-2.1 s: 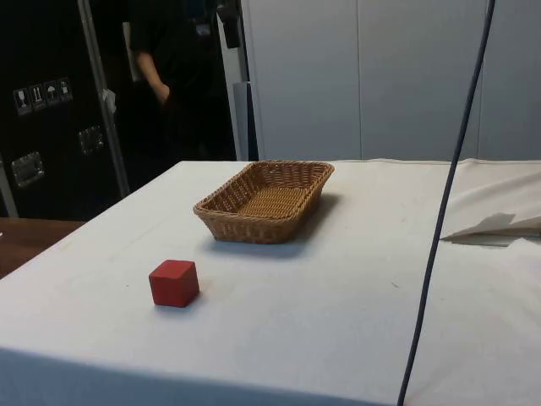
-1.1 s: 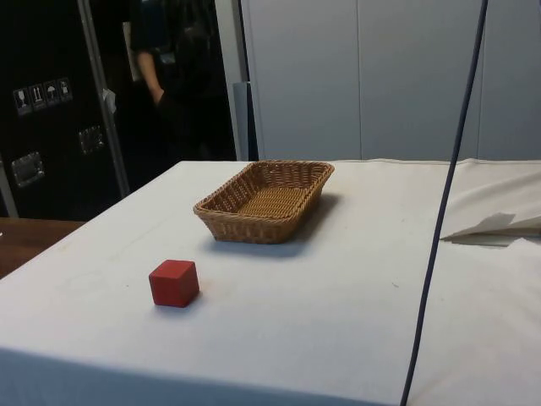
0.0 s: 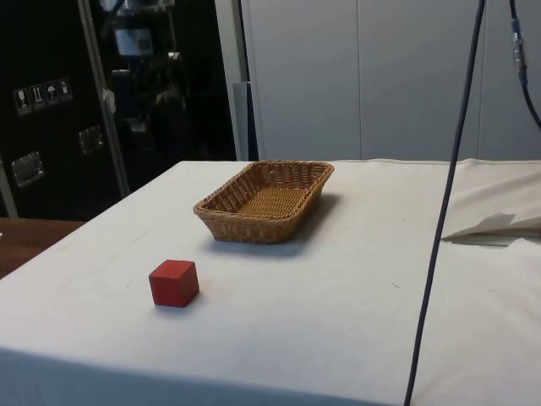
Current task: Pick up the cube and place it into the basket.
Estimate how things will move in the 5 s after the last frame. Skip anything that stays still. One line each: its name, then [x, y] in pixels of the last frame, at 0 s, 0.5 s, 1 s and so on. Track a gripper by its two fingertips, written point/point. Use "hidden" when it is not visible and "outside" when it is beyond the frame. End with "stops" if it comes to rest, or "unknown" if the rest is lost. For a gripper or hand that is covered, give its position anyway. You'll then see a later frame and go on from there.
red cube: [174, 283] [174, 283] [174, 283] [174, 283] [174, 283] [174, 283] [172, 280] [168, 275] [161, 250] [155, 214] [159, 184]
black two-finger gripper: [142, 150]/[175, 129] [143, 178]/[177, 156] [142, 212]/[174, 188] [145, 247]/[175, 221] [151, 278]/[181, 250] [154, 291]/[184, 263] [156, 289]/[180, 264] [157, 284]/[175, 265] [150, 257]/[168, 240] [144, 220]/[163, 204] [148, 189]/[166, 175]

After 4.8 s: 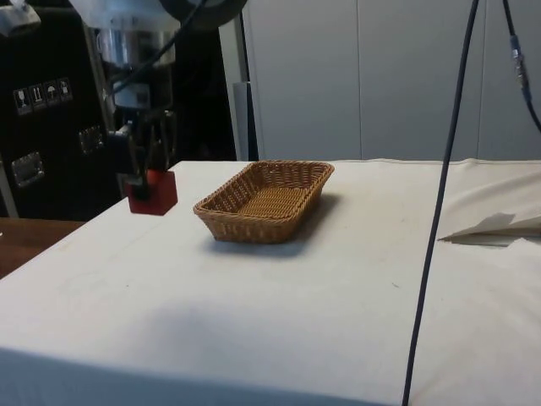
red cube: [152, 192] [168, 173] [189, 162] [213, 158] [237, 153] [256, 151] [268, 152] [269, 158] [269, 164] [270, 174] [271, 186]
black two-finger gripper: [141, 197]/[160, 182] [158, 178]/[175, 164] [180, 167]/[196, 154] [205, 162]/[219, 150] [230, 157]/[243, 145] [250, 155]/[261, 144] [263, 157]/[273, 145] [264, 162]/[274, 151] [264, 168]/[275, 157] [265, 178]/[275, 167] [265, 189]/[275, 178]

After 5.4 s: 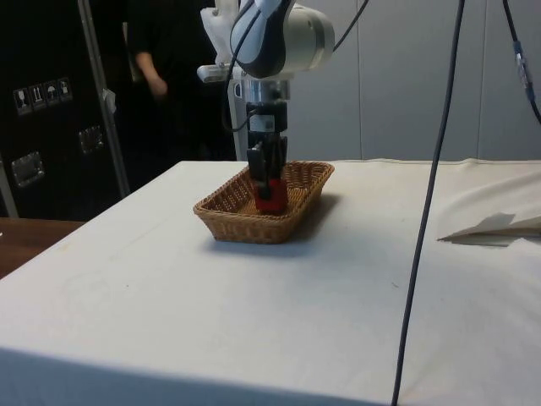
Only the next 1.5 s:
black two-finger gripper: [265, 198]/[276, 187] [260, 195]/[278, 180] [254, 173]/[273, 162] [246, 147]/[267, 140]

